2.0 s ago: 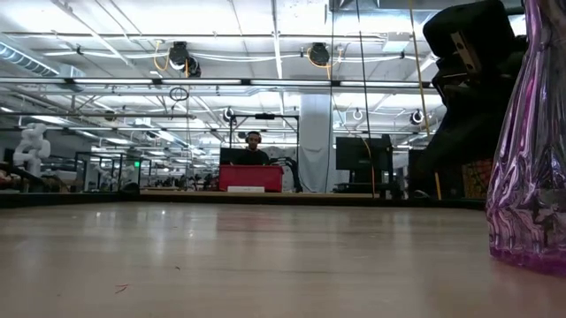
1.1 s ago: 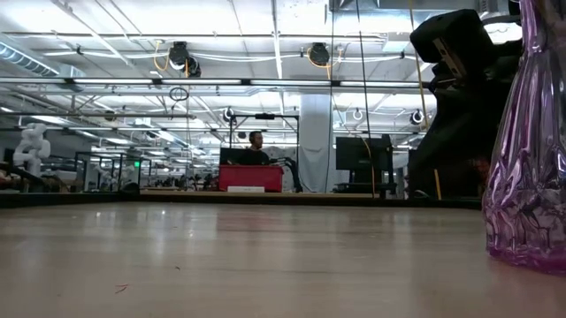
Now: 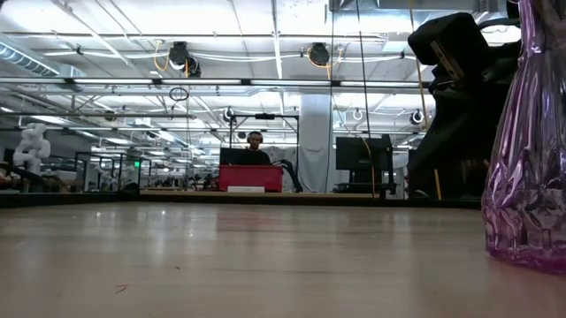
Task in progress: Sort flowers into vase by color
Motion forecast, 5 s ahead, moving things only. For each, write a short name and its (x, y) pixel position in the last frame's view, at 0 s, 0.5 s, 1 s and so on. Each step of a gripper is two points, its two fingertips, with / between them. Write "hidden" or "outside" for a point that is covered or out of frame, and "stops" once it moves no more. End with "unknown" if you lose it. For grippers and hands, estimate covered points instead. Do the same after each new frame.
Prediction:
purple ribbed glass vase: (550, 137) (550, 137) (542, 136) (537, 135) (530, 135) (520, 134) stops
robot's left gripper: outside outside outside (42, 15)/(42, 15) (98, 43)/(98, 43) (117, 99)/(117, 99) (169, 123)/(169, 123) (165, 116)/(165, 116) (144, 97)/(144, 97) (135, 90)/(135, 90) (138, 107)/(138, 107)
robot's right gripper: (411, 169)/(411, 169) (408, 167)/(408, 167) (399, 165)/(399, 165) (393, 166)/(393, 166) (385, 167)/(385, 167) (355, 178)/(355, 178) (339, 171)/(339, 171) (344, 177)/(344, 177) (346, 179)/(346, 179) stops

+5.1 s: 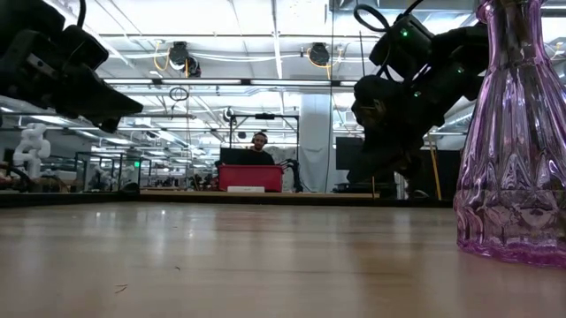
robot's left gripper: (138, 111)/(138, 111) (138, 105)/(138, 105) (138, 84)/(138, 84) (138, 81)/(137, 80) stops
robot's right gripper: (349, 179)/(349, 179) (350, 179)/(350, 179) (350, 179)/(350, 179) (350, 178)/(350, 178) (370, 146)/(370, 146) (414, 97)/(414, 97) (454, 77)/(454, 77) (450, 72)/(450, 72) (450, 78)/(450, 78) stops

